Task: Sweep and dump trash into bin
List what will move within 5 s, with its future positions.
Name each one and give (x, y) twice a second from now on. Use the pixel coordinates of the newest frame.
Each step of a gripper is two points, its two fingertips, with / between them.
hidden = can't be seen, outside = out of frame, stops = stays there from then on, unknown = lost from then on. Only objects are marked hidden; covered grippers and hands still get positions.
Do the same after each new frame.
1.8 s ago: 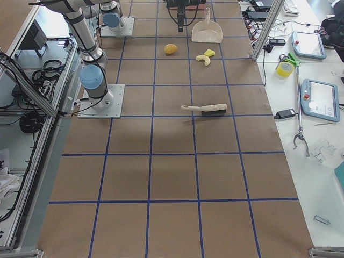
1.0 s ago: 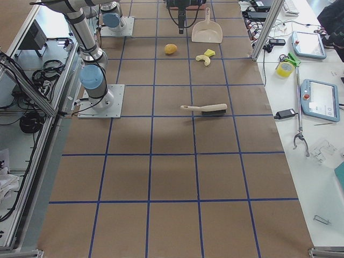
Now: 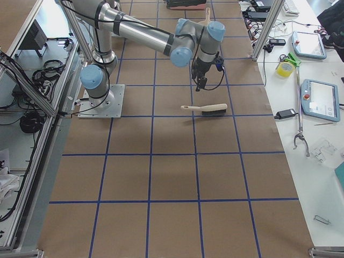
beige hand brush with black bristles: (207, 109) (207, 109) (207, 109) (207, 109) (207, 109) (207, 108) (205, 100) (201, 85) (197, 70) (195, 65) (197, 62)
robot's left gripper: outside outside outside outside/(199, 1) (193, 1)/(204, 3) (198, 7)/(209, 9) (202, 13)/(213, 14) (203, 15)/(214, 16) (205, 15)/(216, 16) (208, 18)/(214, 19) (209, 19)/(212, 19)
robot's right gripper: (193, 79)/(196, 91) (193, 97)/(198, 109) (187, 100)/(192, 112) (187, 103)/(192, 114) (186, 104)/(190, 114) (187, 108)/(188, 112) (188, 105)/(188, 109) (185, 85)/(185, 88) (179, 65)/(178, 68) (177, 57)/(176, 60) (180, 56)/(179, 58)

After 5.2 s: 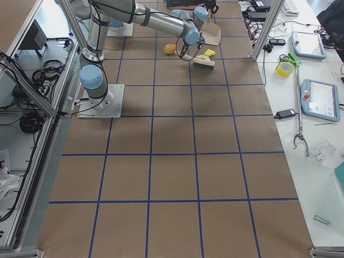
beige hand brush with black bristles: (198, 61) (202, 58) (202, 50) (202, 43) (203, 38) (200, 37) (188, 43) (175, 50) (167, 53) (163, 52) (166, 46)
beige dustpan: (206, 32) (207, 32) (208, 33) (208, 33) (208, 32) (206, 32) (200, 32) (195, 31) (188, 31) (182, 32) (178, 33)
orange-brown potato-shaped lump: (171, 49) (171, 49) (171, 49) (171, 49) (171, 49) (171, 49) (171, 49) (171, 49) (171, 49) (171, 48) (175, 42)
pale curved bread piece: (204, 59) (204, 56) (205, 48) (205, 40) (206, 35) (204, 32) (198, 31) (192, 31) (186, 31) (180, 31) (176, 32)
yellow sponge piece: (210, 53) (209, 51) (211, 45) (213, 40) hidden hidden hidden (200, 34) (197, 34) (191, 35) (186, 36)
robot's left gripper: (208, 19)/(212, 20) (208, 19)/(212, 19) (208, 19)/(212, 20) (208, 19)/(212, 20) (208, 20)/(212, 20) (208, 19)/(212, 20) (206, 18)/(210, 19) (197, 18)/(201, 18) (189, 19)/(193, 20) (184, 19)/(188, 19) (180, 20)/(183, 20)
robot's right gripper: (182, 55)/(181, 57) (185, 51)/(184, 53) (186, 45)/(185, 48) (186, 38)/(186, 41) (187, 33)/(186, 36) (186, 31)/(185, 34) (177, 38)/(177, 40) (157, 46)/(157, 48) (146, 48)/(145, 50) (145, 46)/(144, 48) (151, 41)/(150, 43)

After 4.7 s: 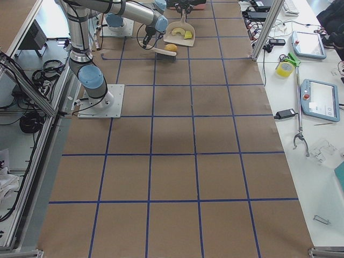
beige hand brush with black bristles: (161, 52) (169, 43) (173, 42) (177, 41) (181, 41) (192, 48) (198, 54) (202, 59) (207, 66) (212, 76) (212, 86)
beige dustpan: (180, 32) (177, 33) (177, 32) (178, 31) (179, 29) (180, 21) hidden hidden hidden hidden hidden
orange-brown potato-shaped lump: (171, 48) (177, 39) (180, 36) (182, 34) (185, 32) hidden hidden hidden hidden hidden hidden
pale curved bread piece: (178, 32) (174, 33) (175, 32) (175, 31) (176, 30) (176, 24) hidden hidden hidden hidden hidden
robot's left gripper: (182, 19)/(186, 20) (179, 20)/(183, 21) (179, 20)/(183, 21) (179, 20)/(183, 20) (180, 18)/(184, 19) (183, 13)/(187, 13) outside outside outside outside outside
robot's right gripper: (146, 45)/(145, 47) (155, 38)/(153, 40) (161, 32)/(160, 34) (160, 34)/(159, 36) (163, 38)/(163, 39) (174, 45)/(173, 47) (181, 53)/(181, 55) (184, 58)/(184, 60) (187, 66)/(188, 69) (191, 76)/(192, 78) (193, 88)/(193, 91)

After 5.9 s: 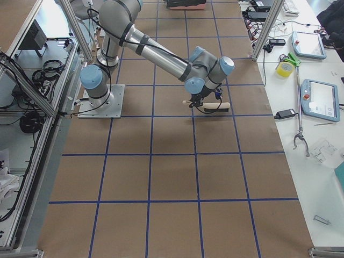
beige hand brush with black bristles: (211, 106) (207, 107) (205, 108) stops
robot's right gripper: (188, 104)/(189, 108) (186, 104)/(186, 108) (183, 104)/(184, 108) (184, 105)/(184, 108) (184, 106)/(184, 109) (184, 106)/(184, 110) (183, 107)/(183, 111) (184, 105)/(184, 112) (189, 97)/(190, 108) (194, 81)/(195, 92) (193, 55)/(194, 65)

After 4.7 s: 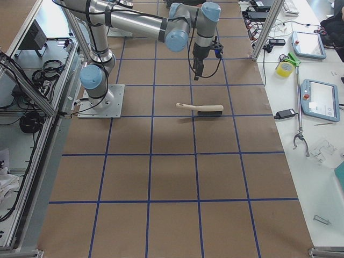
robot's right gripper: (195, 70)/(196, 81) (191, 48)/(193, 58) (187, 38)/(187, 48) (185, 32)/(184, 41) (185, 28)/(185, 38) (182, 26)/(183, 36) stops

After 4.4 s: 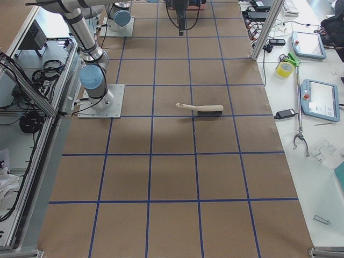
beige dustpan: hidden hidden hidden hidden hidden (195, 1) (197, 7) (199, 14) (202, 20) (203, 24) (204, 26)
robot's left gripper: outside outside outside outside outside outside outside (202, 4)/(206, 4) (202, 11)/(206, 11) (205, 14)/(209, 14) (207, 17)/(210, 17)

